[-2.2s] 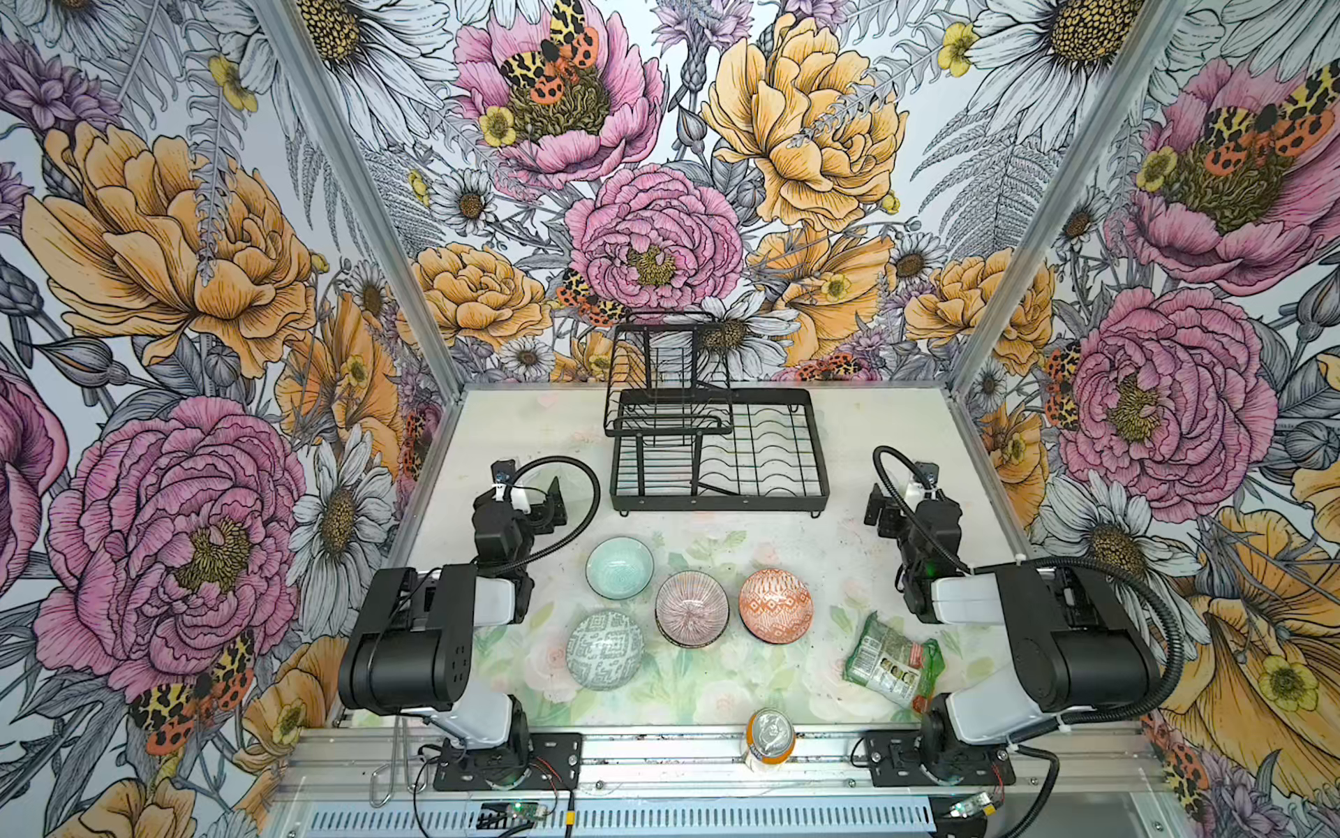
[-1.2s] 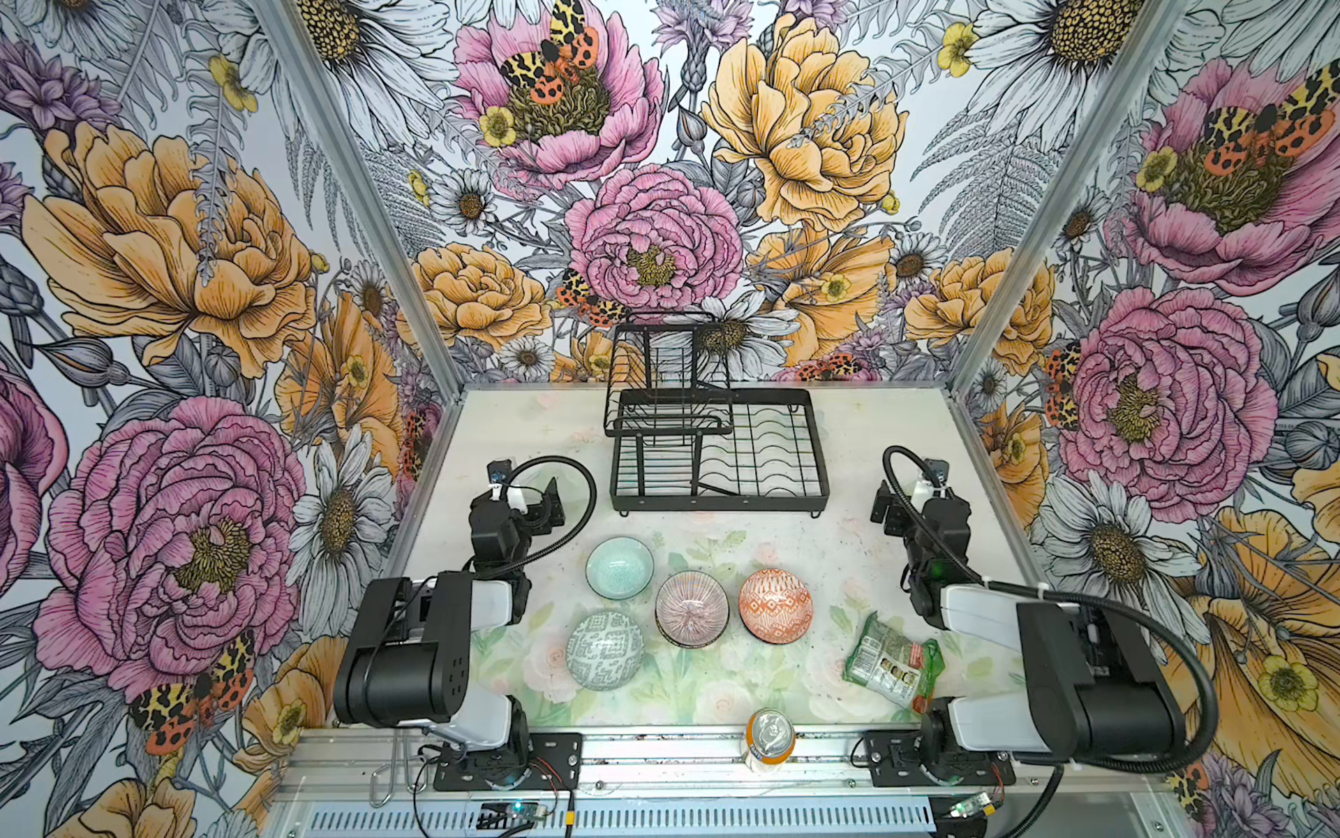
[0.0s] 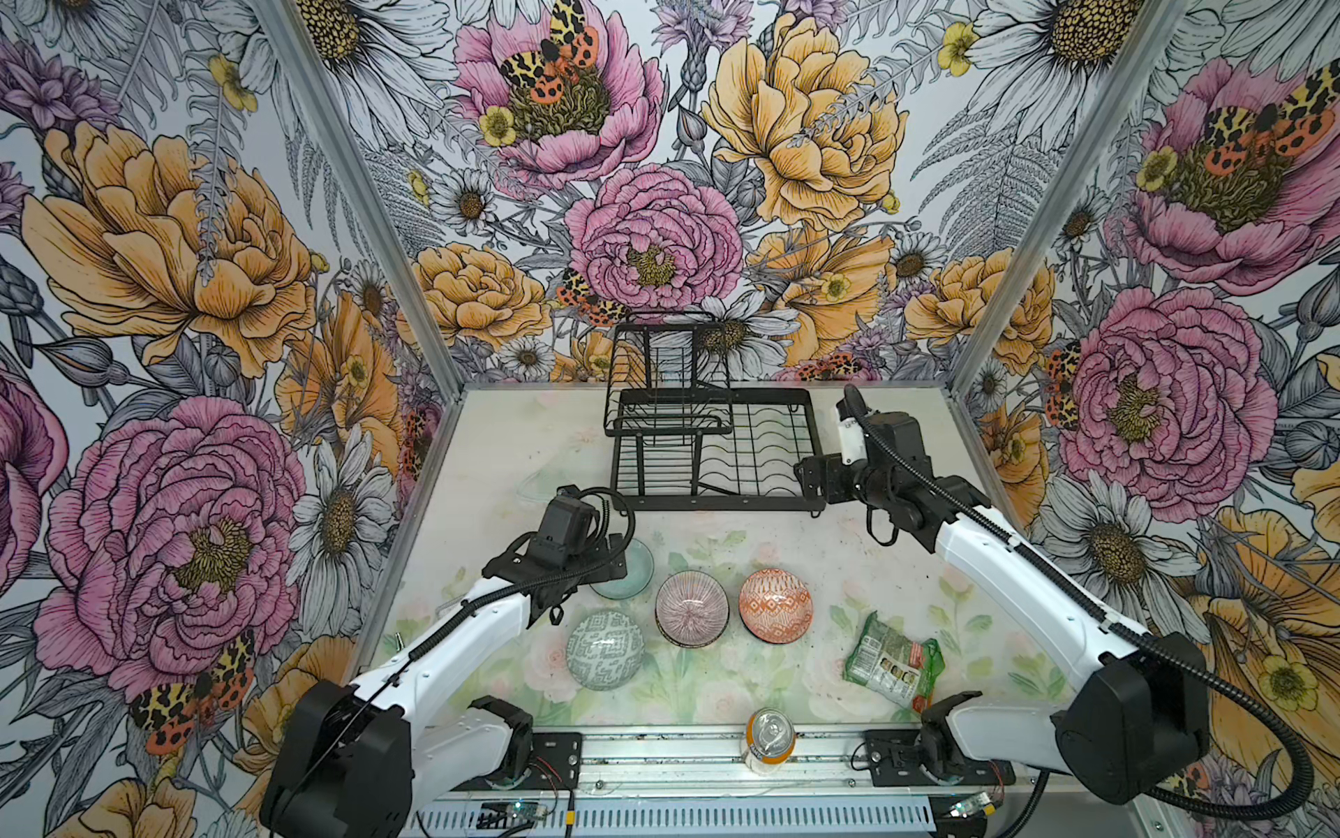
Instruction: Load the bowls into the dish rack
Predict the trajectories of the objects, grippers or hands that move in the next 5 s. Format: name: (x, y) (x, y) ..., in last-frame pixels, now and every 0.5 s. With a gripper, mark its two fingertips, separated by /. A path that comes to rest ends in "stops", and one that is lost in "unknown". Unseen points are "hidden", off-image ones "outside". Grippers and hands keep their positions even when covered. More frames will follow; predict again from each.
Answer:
mint green bowl: (620, 566) (620, 566) (620, 566) (623, 566) (628, 567) (632, 561) (660, 548) (689, 525) (704, 500) (711, 494) (718, 491)
robot's left gripper: (568, 558)/(622, 552) (578, 578)/(620, 573) (589, 578)/(612, 574) (594, 578)/(605, 576) (598, 570)/(604, 569) (597, 563)/(602, 562) (626, 539)/(631, 540) (664, 506)/(669, 507) (688, 483)/(693, 484) (693, 473)/(698, 474) (698, 473)/(703, 474)
robot's right gripper: (795, 469)/(848, 461) (793, 470)/(845, 462) (793, 471)/(845, 464) (793, 471)/(846, 463) (793, 471)/(846, 463) (791, 473)/(844, 464) (776, 478)/(824, 466) (733, 499)/(776, 479) (722, 487)/(759, 478) (725, 482)/(751, 477) (735, 482)/(743, 480)

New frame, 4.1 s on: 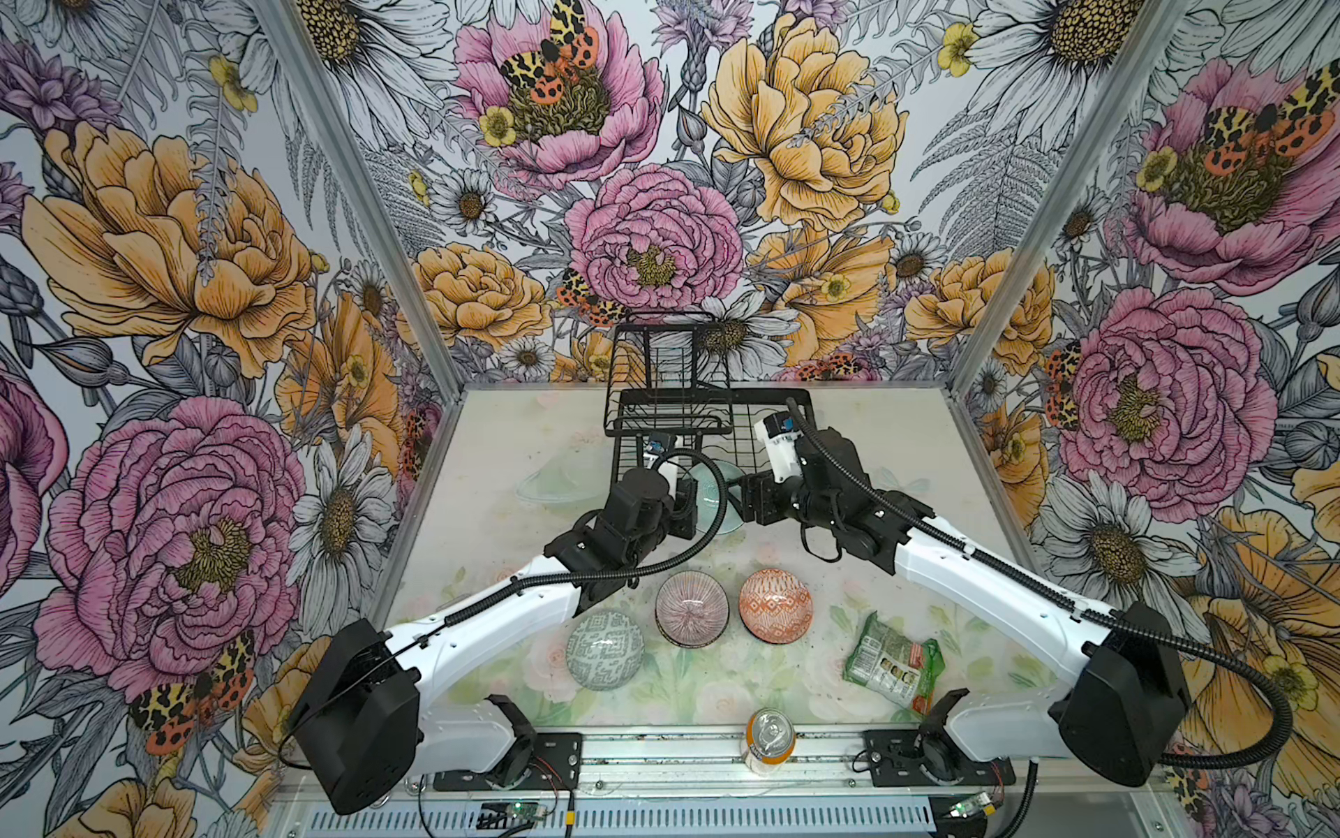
mint green bowl: (706, 497) (712, 494) (719, 491) (761, 481) (799, 464) (779, 424) (754, 408) (731, 406) (717, 406) stops
robot's left gripper: (689, 482)/(694, 483) (693, 472)/(698, 473) (697, 474)/(703, 476) (659, 489)/(712, 509) (642, 481)/(695, 500) stops
robot's right gripper: (723, 486)/(757, 478) (725, 483)/(750, 478) (736, 483)/(744, 482) (774, 477)/(782, 475) (798, 435)/(806, 429) (791, 407)/(795, 401) (763, 389)/(766, 383) (736, 403)/(738, 396) (730, 391)/(732, 385) stops

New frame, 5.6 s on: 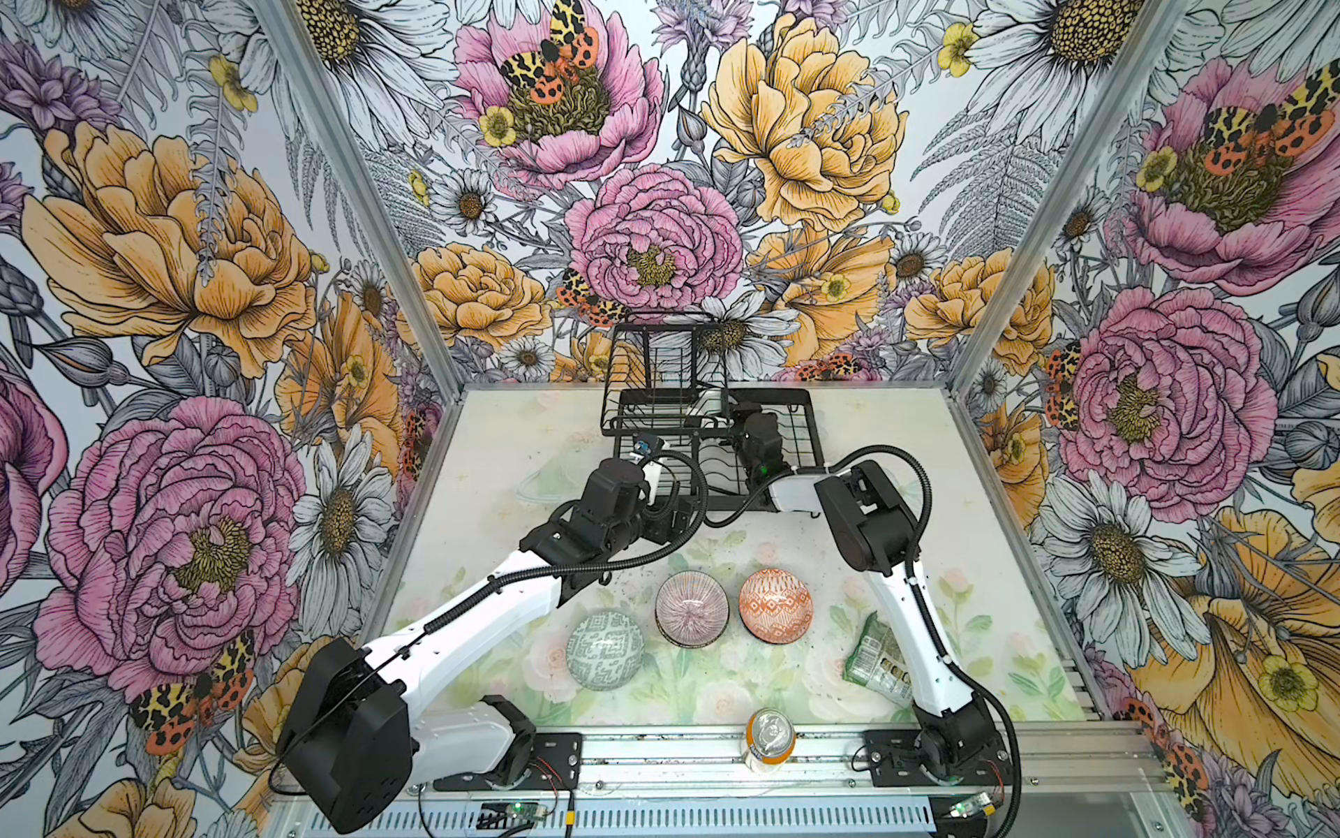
robot's left gripper: (644, 483)/(695, 502) (642, 483)/(694, 502) (638, 483)/(690, 502) (627, 484)/(680, 502) (620, 490)/(674, 508) (619, 517)/(672, 535) (629, 544)/(680, 561) (633, 573)/(684, 592) (647, 596)/(675, 605) (660, 600)/(667, 602) (661, 599)/(664, 599)
robot's right gripper: (722, 396)/(726, 387) (721, 406)/(732, 378) (732, 416)/(746, 381) (757, 430)/(779, 392) (780, 443)/(821, 407) (796, 474)/(850, 451) (793, 502)/(847, 487) stops

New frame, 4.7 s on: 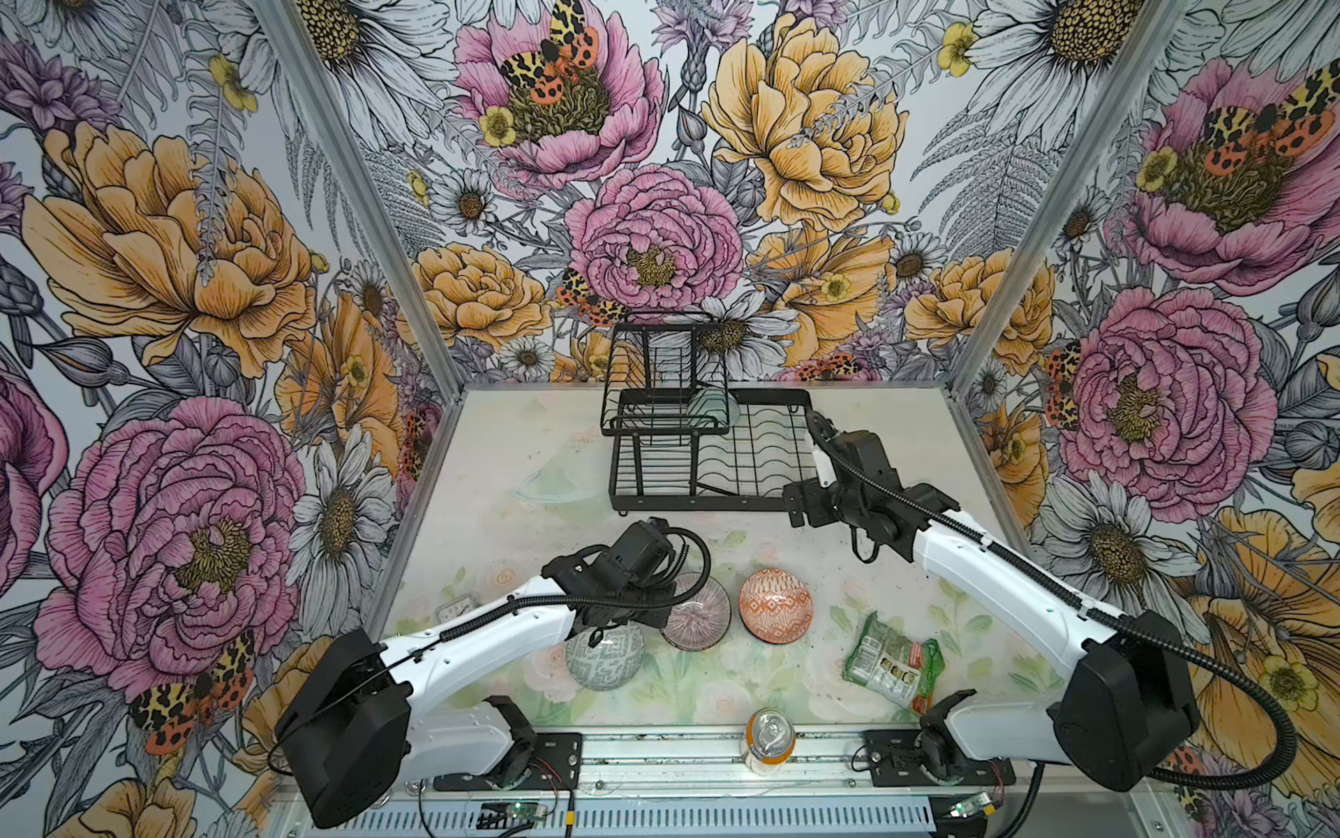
pink patterned bowl: (695, 610) (693, 608) (703, 556) (714, 505) (722, 494) (729, 497) (734, 499) (740, 501) (749, 503) (779, 485) (785, 460)
robot's left gripper: (662, 600)/(665, 601) (660, 595)/(663, 596) (665, 559)/(668, 560) (679, 499)/(681, 499) (691, 485)/(694, 486) (704, 486)/(706, 486) (708, 486)/(711, 487) (709, 488)/(712, 489) (685, 490)/(738, 512) (670, 490)/(723, 510) (671, 493)/(723, 514)
robot's right gripper: (785, 496)/(838, 482) (786, 496)/(838, 482) (783, 494)/(835, 480) (766, 490)/(812, 473) (737, 493)/(778, 482) (739, 483)/(760, 479) (747, 484)/(755, 483) (750, 485)/(757, 483) (756, 493)/(764, 491) (798, 474)/(806, 469) (804, 433)/(811, 426)

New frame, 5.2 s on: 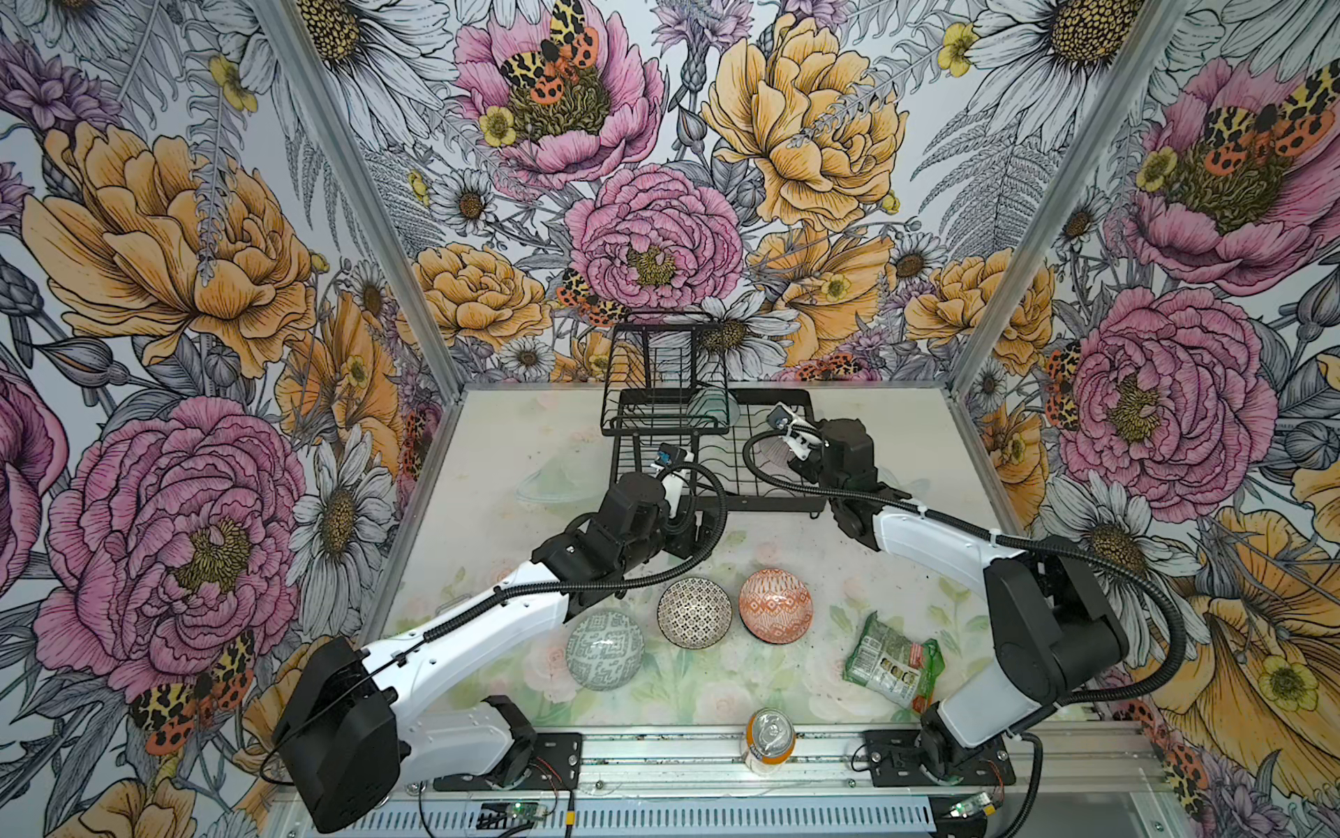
pink patterned bowl: (783, 450) (781, 436) (775, 422) (770, 416) stops
robot's left gripper: (672, 493)/(723, 514) (669, 495)/(719, 516) (660, 495)/(710, 513) (656, 498)/(706, 514) (650, 498)/(699, 513) (650, 497)/(699, 512) (649, 496)/(698, 511) (648, 494)/(698, 510) (647, 498)/(696, 513) (645, 494)/(695, 510) (649, 515)/(701, 536)
robot's right gripper: (804, 425)/(811, 419) (806, 405)/(811, 399) (795, 382)/(800, 376) (787, 377)/(791, 371) (782, 381)/(786, 375) (777, 389)/(780, 383) (776, 393)/(779, 387) (768, 406)/(780, 383) (770, 413)/(793, 379) (783, 409)/(820, 376) (770, 442)/(820, 413)

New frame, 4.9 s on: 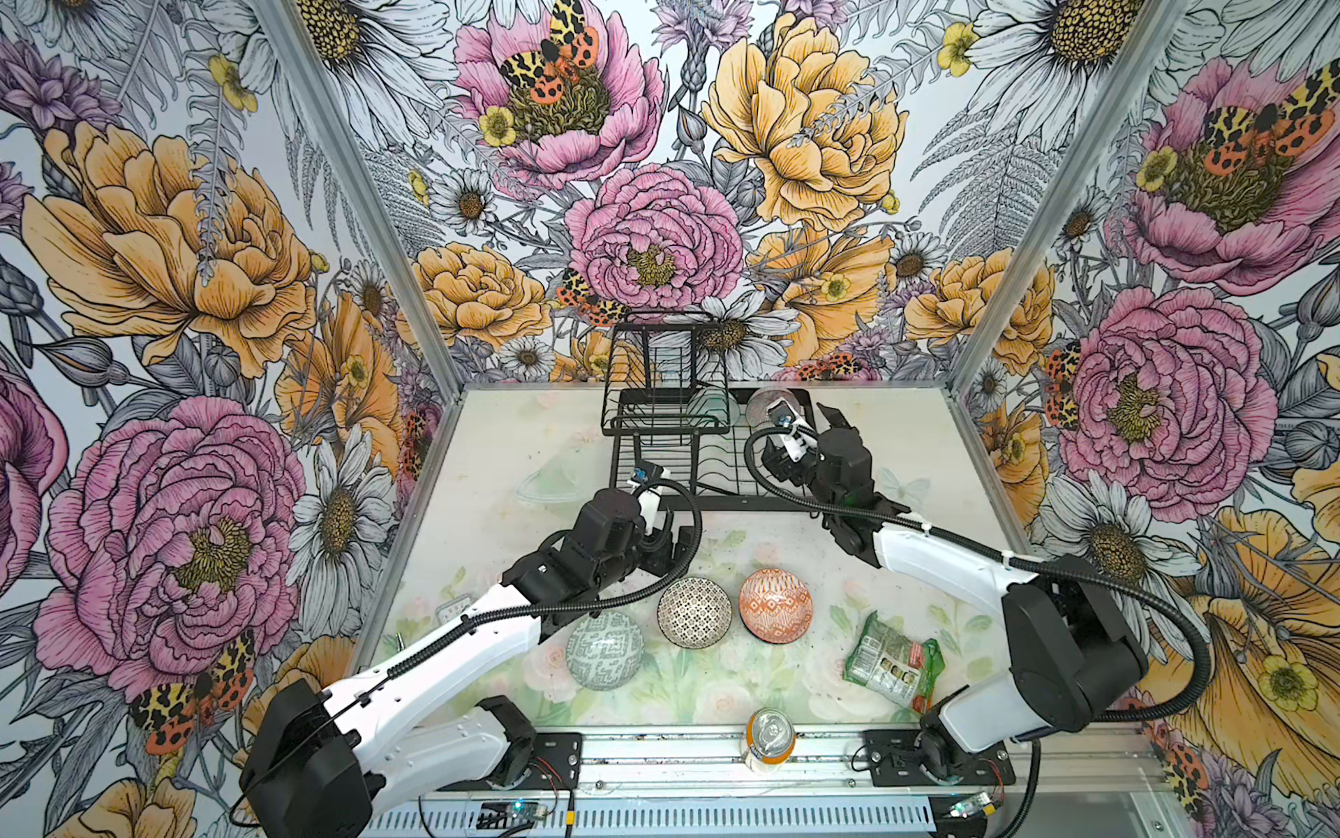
robot's left gripper: (648, 511)/(699, 532) (666, 541)/(717, 568) (710, 565)/(756, 598) (729, 574)/(773, 605) (739, 573)/(769, 592) (739, 573)/(759, 586) (747, 579)/(754, 583) (749, 579)/(751, 580) (751, 573)/(755, 575) (742, 572)/(761, 585) (744, 587)/(750, 592)
robot's right gripper: (771, 438)/(820, 407) (774, 493)/(828, 475) (778, 511)/(831, 495) stops

